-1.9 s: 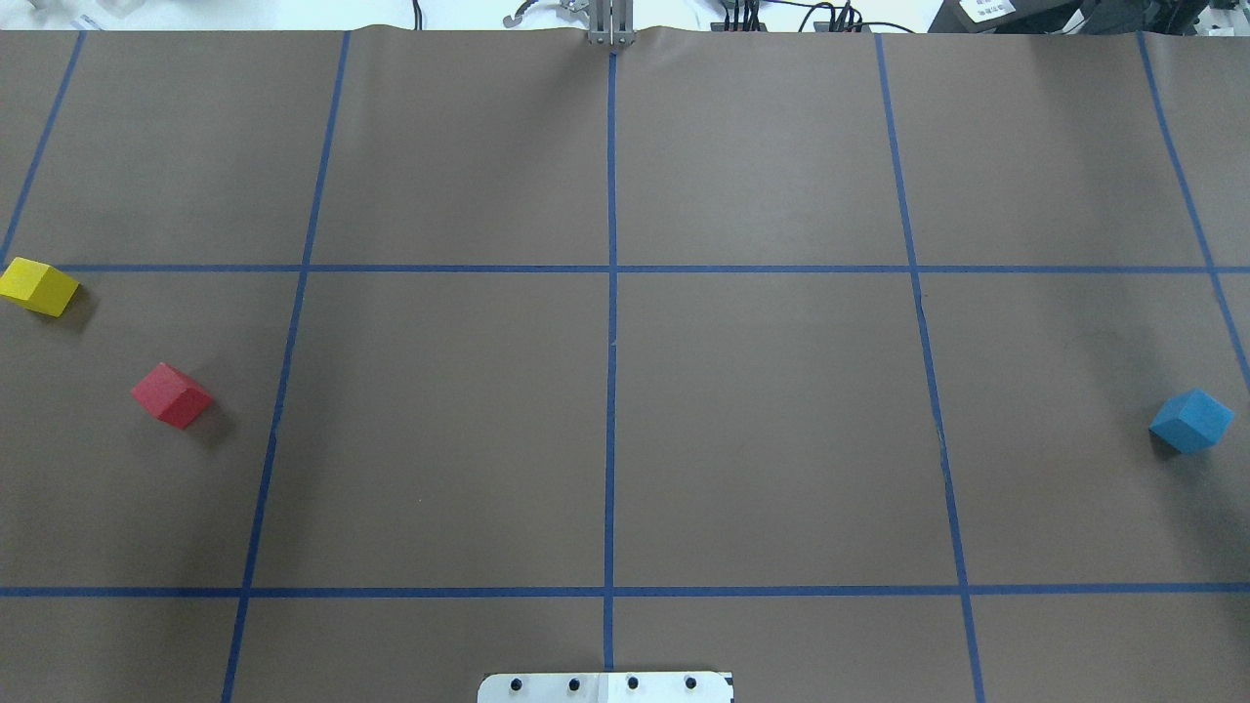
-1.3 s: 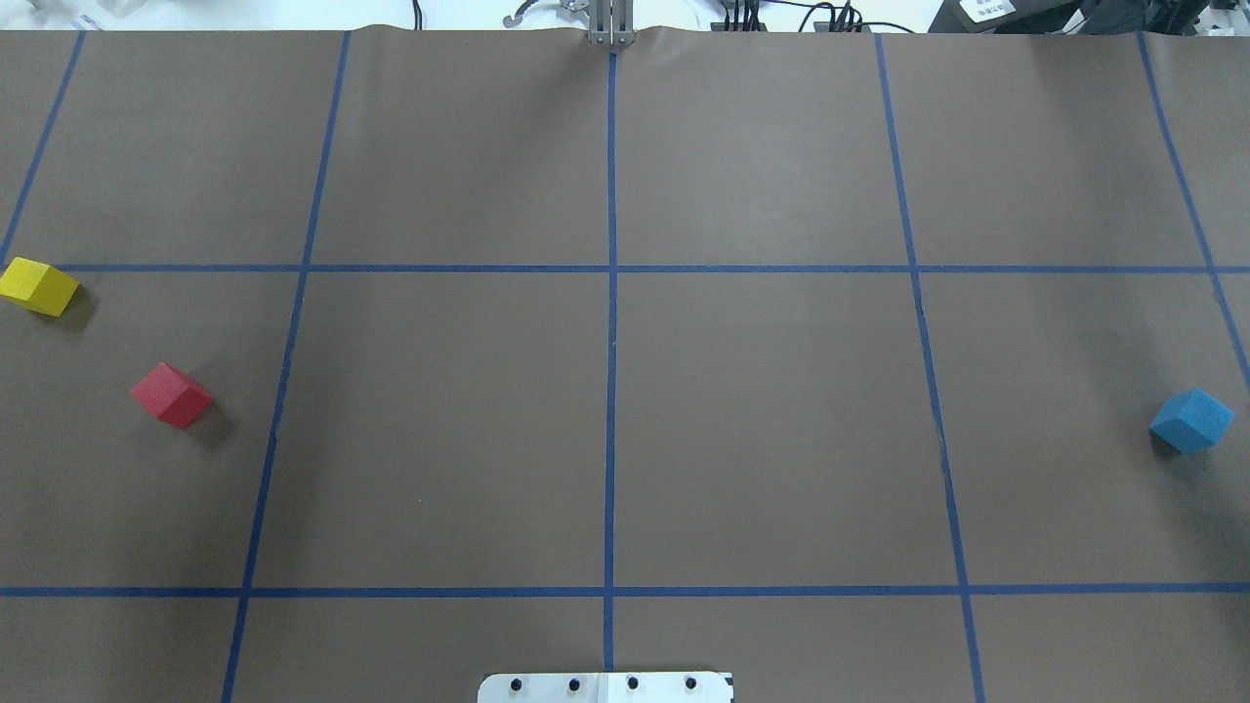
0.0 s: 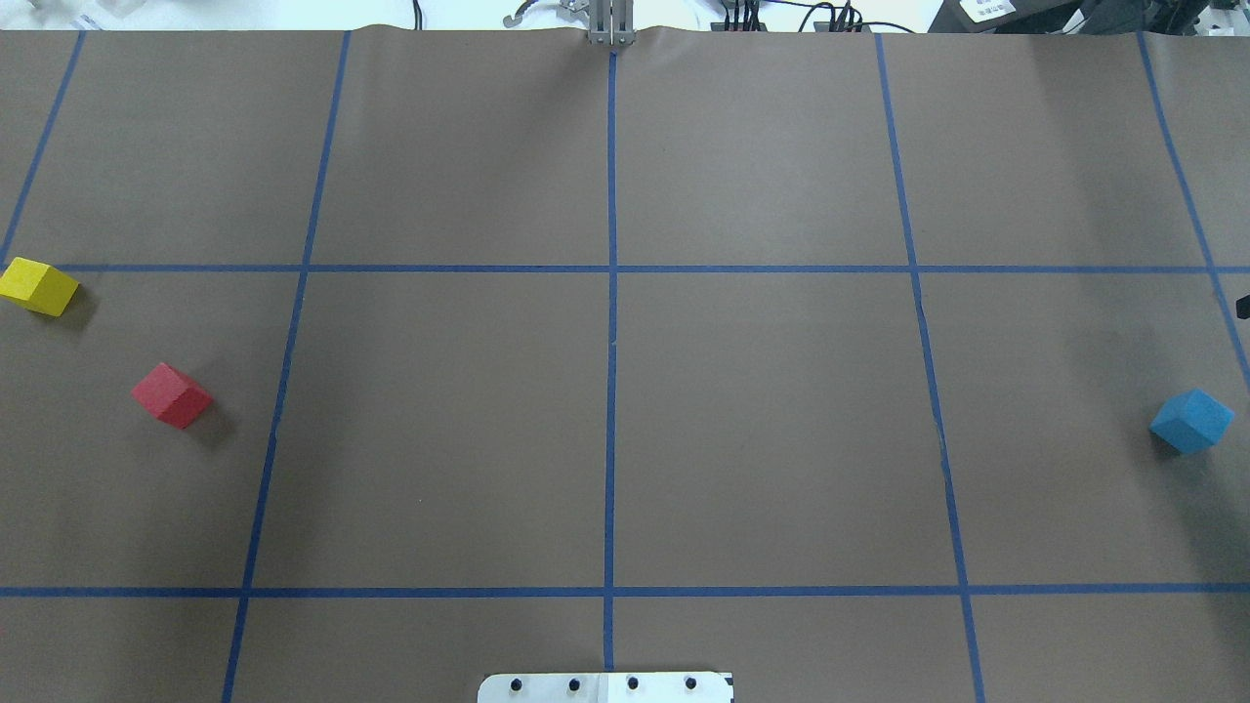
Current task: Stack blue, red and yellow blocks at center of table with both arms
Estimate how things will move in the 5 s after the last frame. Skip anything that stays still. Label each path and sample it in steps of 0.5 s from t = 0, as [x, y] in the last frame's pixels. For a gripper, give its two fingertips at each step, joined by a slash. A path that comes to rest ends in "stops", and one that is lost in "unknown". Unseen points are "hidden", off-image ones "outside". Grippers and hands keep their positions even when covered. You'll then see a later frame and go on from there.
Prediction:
blue block: [1191, 422] [1191, 422] [1191, 422] [1191, 422] [1191, 422] [1191, 422] [1160, 409] [1068, 370] [976, 332] [822, 310] [709, 320]
robot's right gripper: [1243, 313]/outside [1206, 346]/outside [1186, 368]/outside [1174, 379]/[1244, 416] [1169, 386]/[1239, 423] [1161, 400]/[1231, 435] [1164, 410]/[1214, 435] [1120, 372]/[1157, 391] [979, 313]/[1016, 330] [800, 302]/[841, 313] [677, 315]/[719, 322]

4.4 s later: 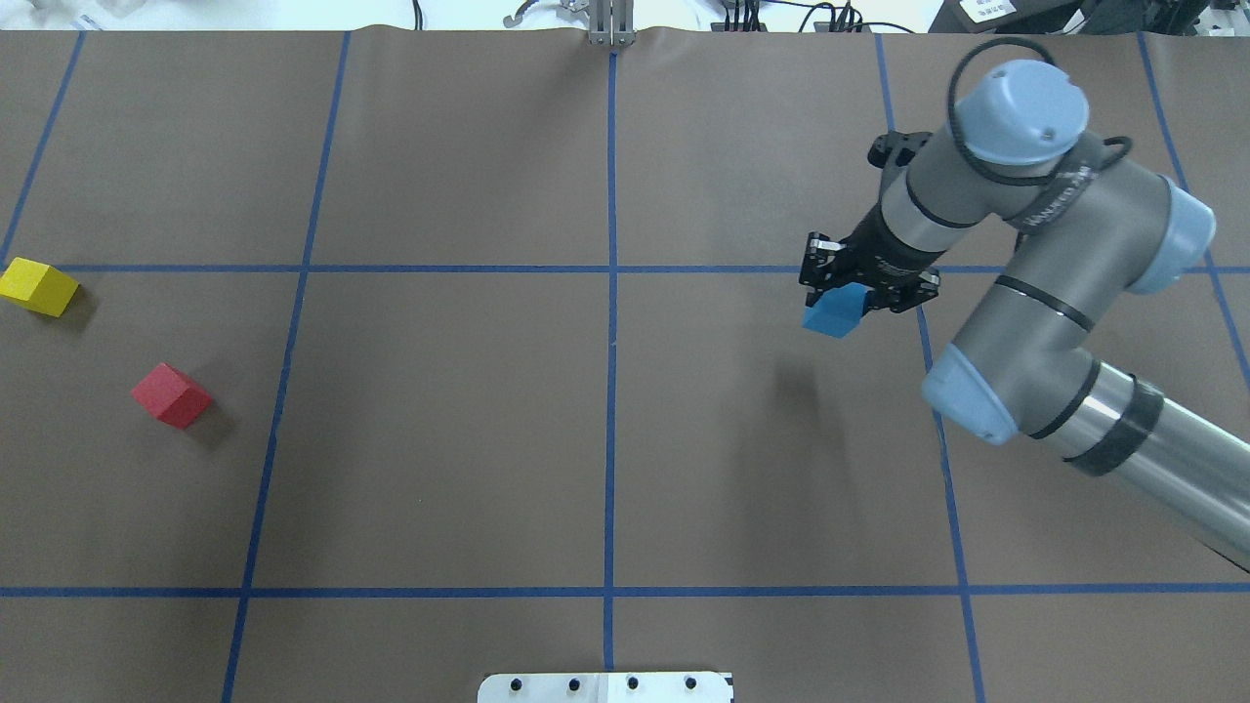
blue block: [836, 309] [716, 319] [655, 323] [634, 317] [630, 315] [628, 316] [621, 316] [618, 319] stops
robot's right gripper: [818, 302]/[858, 315] [687, 313]/[729, 321] [632, 320]/[674, 323] [615, 314]/[656, 316] [610, 312]/[650, 314] [608, 312]/[647, 314] [601, 312]/[640, 314] [600, 318]/[638, 320] stops

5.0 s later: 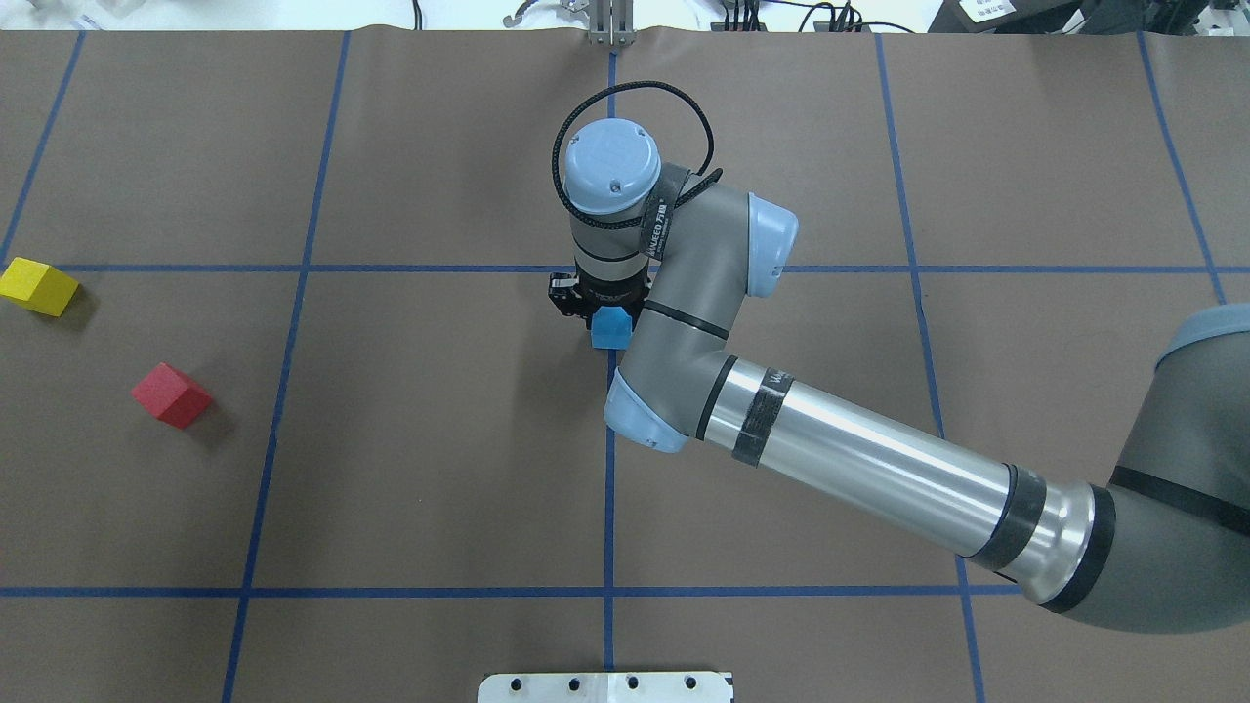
robot's left gripper: outside outside outside outside/[27, 321] [76, 356]/[155, 354] [103, 349]/[168, 380] [124, 365]/[178, 406] [139, 363]/[189, 406] [148, 360]/[197, 402] [147, 364]/[196, 406] [150, 371]/[198, 412]
robot's right gripper: [594, 323]/[632, 325] [594, 324]/[632, 325] [572, 313]/[642, 315] [635, 310]/[707, 315] [690, 319]/[761, 325] [705, 319]/[776, 325] [732, 320]/[804, 327] stops

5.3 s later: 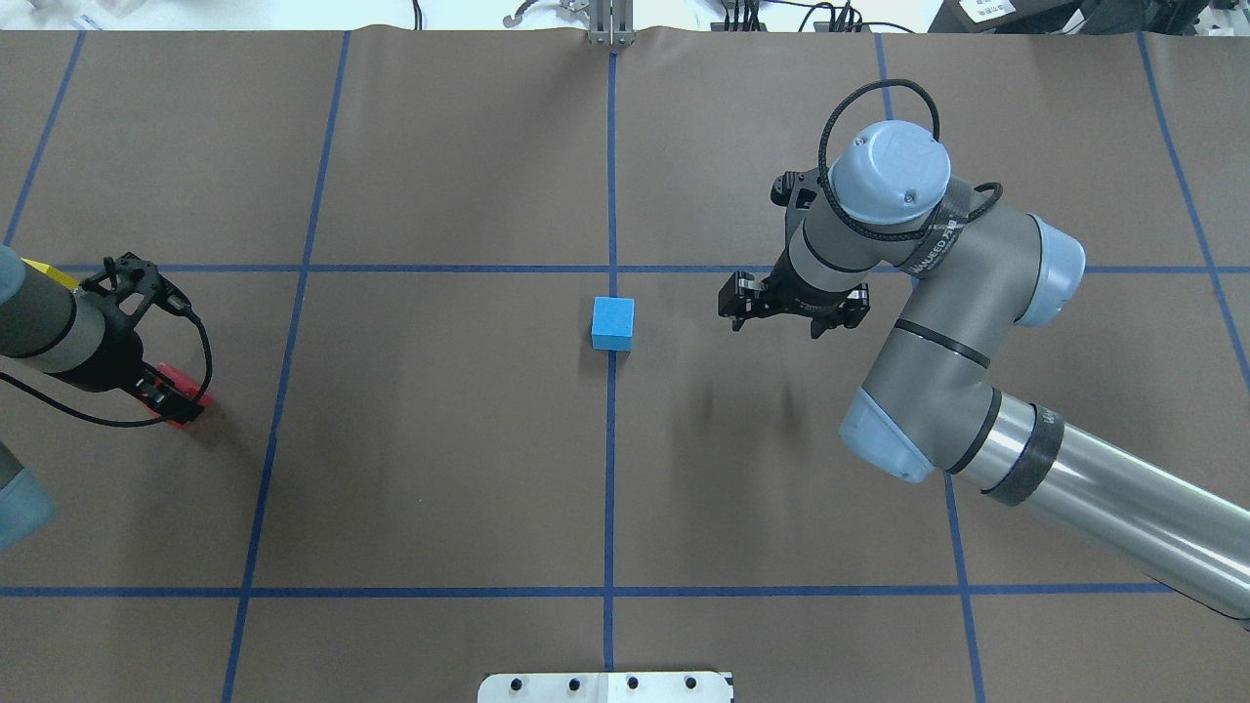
red block: [178, 396] [202, 396] [297, 355] [401, 333] [505, 311] [595, 294] [601, 302] [607, 309] stops
robot's left gripper: [152, 375]/[199, 414] [175, 397]/[203, 419] [284, 347]/[324, 360] [430, 309]/[475, 316] [537, 292]/[581, 296] [576, 290]/[619, 297] [582, 302]/[624, 310] [588, 306]/[631, 313] stops
robot's right gripper: [738, 324]/[810, 331] [738, 324]/[810, 331] [774, 316]/[845, 323] [865, 292]/[936, 295] [969, 277]/[1041, 277] [1013, 274]/[1085, 277] [1023, 276]/[1094, 281] stops

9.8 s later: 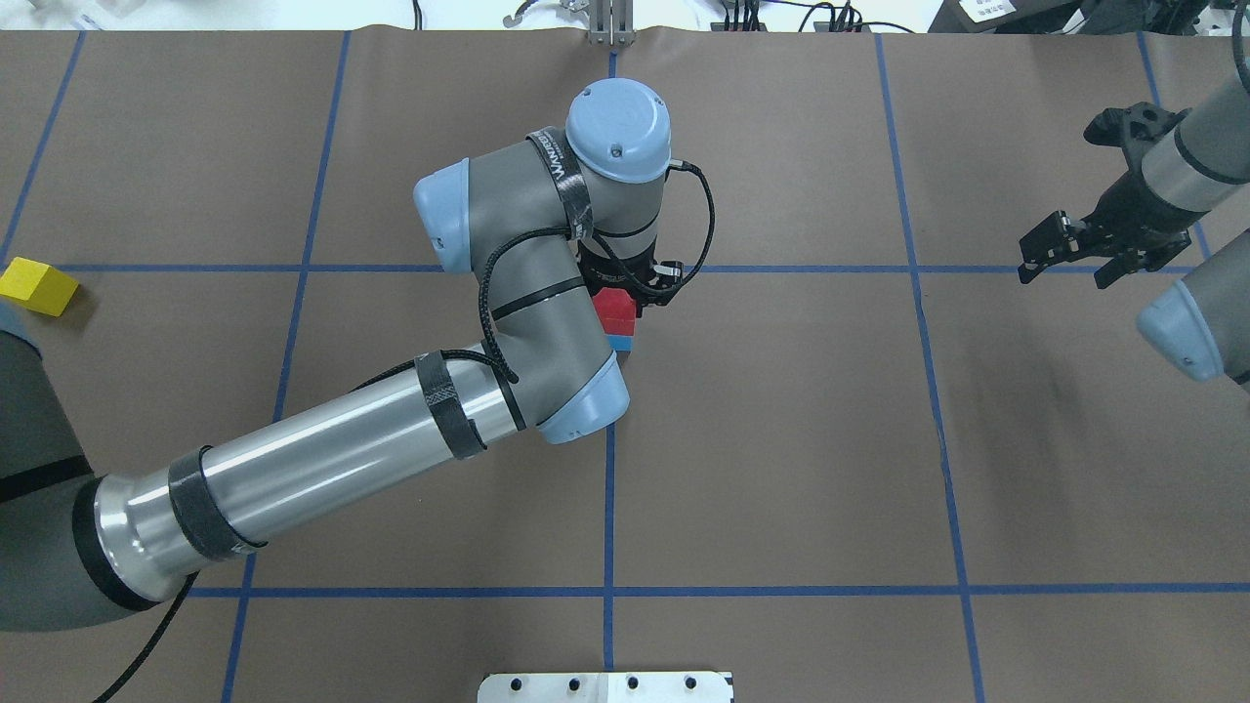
robot's left gripper: [595, 308]/[637, 312] [591, 311]/[642, 317] [582, 303]/[655, 312] [513, 288]/[591, 299] [301, 257]/[379, 275] [86, 221]/[158, 245] outside/[59, 243] outside/[52, 258] [11, 243]/[67, 269] [13, 272]/[68, 296] [23, 287]/[60, 303]

